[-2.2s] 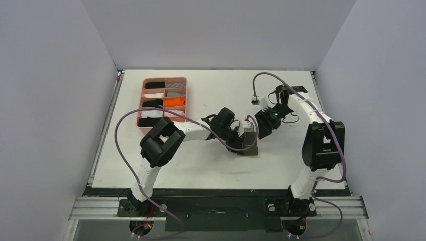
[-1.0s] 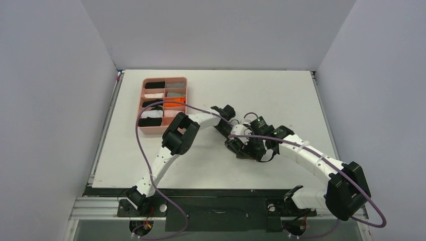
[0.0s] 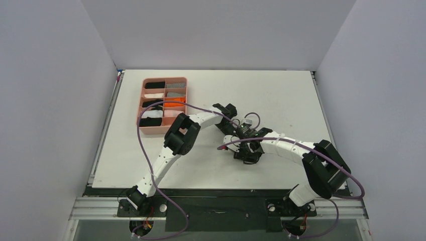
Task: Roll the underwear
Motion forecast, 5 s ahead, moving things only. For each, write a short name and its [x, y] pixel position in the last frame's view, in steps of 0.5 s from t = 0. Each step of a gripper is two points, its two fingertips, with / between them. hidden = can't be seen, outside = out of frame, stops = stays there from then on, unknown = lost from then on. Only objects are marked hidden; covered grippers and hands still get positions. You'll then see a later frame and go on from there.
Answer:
dark olive-brown underwear: hidden hidden [246, 148] [248, 149] [250, 150] [252, 156] stops
robot's left gripper: [243, 156]/[243, 155] [242, 156]/[243, 155] [238, 151]/[242, 148] [228, 144]/[232, 141] [220, 141]/[225, 140] [214, 139]/[220, 143] [228, 142]/[232, 156] [242, 152]/[240, 168] [245, 151]/[243, 167] [246, 155]/[245, 167] [247, 159]/[247, 160]
robot's right gripper: [251, 160]/[252, 152] [251, 157]/[252, 152] [251, 156]/[251, 153] [251, 156]/[252, 153] [251, 157]/[252, 156] [253, 163]/[254, 163] stops

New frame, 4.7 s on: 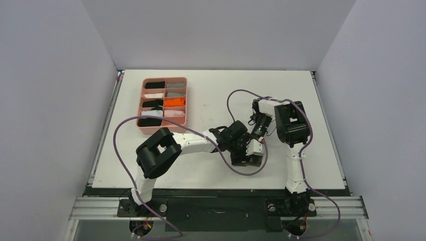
robot's right gripper: [254, 162]/[254, 162] [255, 162]/[255, 162] [256, 156]/[257, 155] [260, 151]/[261, 150] [269, 145]/[271, 144] [273, 143]/[277, 142] [290, 148]/[295, 147] [285, 156]/[290, 152] [269, 161]/[273, 153] [260, 164]/[262, 154] [259, 164]/[261, 155]

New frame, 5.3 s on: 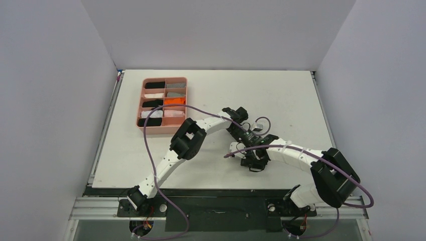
dark olive-brown underwear: [256, 158] [256, 158] [254, 155] [252, 154] [254, 156] [256, 160] [256, 157] [253, 152] [251, 146] [249, 144] [247, 135]
robot's left gripper: [251, 161]/[252, 161] [250, 161]/[251, 160] [247, 157]/[250, 155] [241, 151]/[247, 148] [237, 148]/[244, 144] [225, 139]/[232, 137] [212, 136]/[219, 139] [216, 136]/[223, 145] [223, 134]/[231, 144] [230, 133]/[236, 146] [196, 111]/[207, 120]
robot's right gripper: [259, 166]/[260, 156] [259, 163]/[260, 159] [258, 161]/[258, 158] [253, 157]/[254, 153] [253, 158]/[254, 155] [260, 166]/[261, 163] [258, 163]/[260, 161] [255, 157]/[257, 155] [252, 150]/[253, 149] [250, 150]/[251, 149] [248, 141]/[249, 140]

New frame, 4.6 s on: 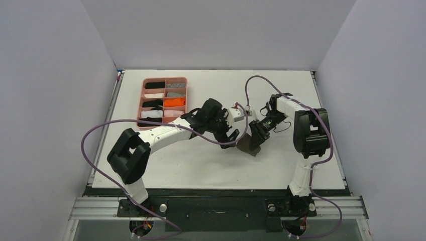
dark olive-brown underwear: [249, 144] [246, 133] [246, 134] [246, 134] [248, 135] [254, 133] [264, 128] [256, 121] [228, 112] [209, 126] [207, 129]
pink divided organizer tray: [163, 105] [163, 105] [163, 105] [163, 105] [171, 106] [190, 109] [212, 116] stops
robot's left gripper: [228, 131]/[235, 144] [191, 107]/[202, 114] [185, 108]/[195, 113] [182, 113]/[190, 116] [187, 117]/[190, 118] [207, 127]/[209, 128] [223, 136]/[227, 140] [210, 123]/[220, 131] [162, 102]/[175, 106] [154, 105]/[167, 106] [154, 105]/[167, 106]
robot's right gripper: [250, 150]/[251, 149] [247, 139]/[249, 138] [247, 140]/[248, 139] [247, 141]/[248, 139] [247, 142]/[249, 141] [256, 139]/[257, 137] [265, 135]/[267, 134] [258, 128]/[260, 127] [231, 117]/[233, 115] [213, 130]/[216, 126] [213, 132]/[216, 129]

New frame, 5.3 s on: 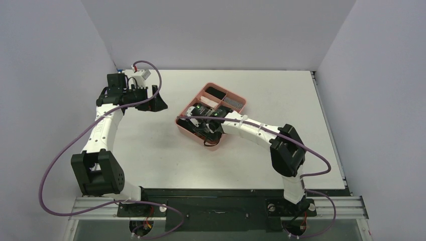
robot's left gripper: [155, 105]/[167, 106] [155, 106]/[167, 107] [155, 106]/[167, 107] [155, 106]/[167, 107] [155, 107]/[167, 108] [154, 107]/[167, 107] [154, 107]/[167, 107] [153, 106]/[166, 107] [150, 105]/[164, 106] [139, 106]/[155, 106] [134, 107]/[152, 107]
robot's right gripper: [211, 137]/[214, 134] [209, 140]/[211, 137] [210, 143]/[212, 140] [210, 144]/[212, 141] [210, 144]/[212, 141] [209, 144]/[213, 139] [209, 143]/[214, 137] [209, 141]/[215, 134] [216, 127]/[222, 120] [245, 107]/[255, 101] [275, 108]/[293, 105]

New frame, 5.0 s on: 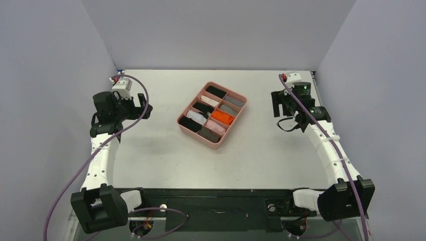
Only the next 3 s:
robot's left gripper: [134, 107]/[152, 107] [134, 112]/[152, 113] [134, 115]/[153, 117] [133, 117]/[152, 118] [131, 117]/[150, 119] stops
robot's right gripper: [276, 109]/[294, 106] [288, 117]/[310, 117] [292, 117]/[314, 117] [293, 117]/[316, 117] stops

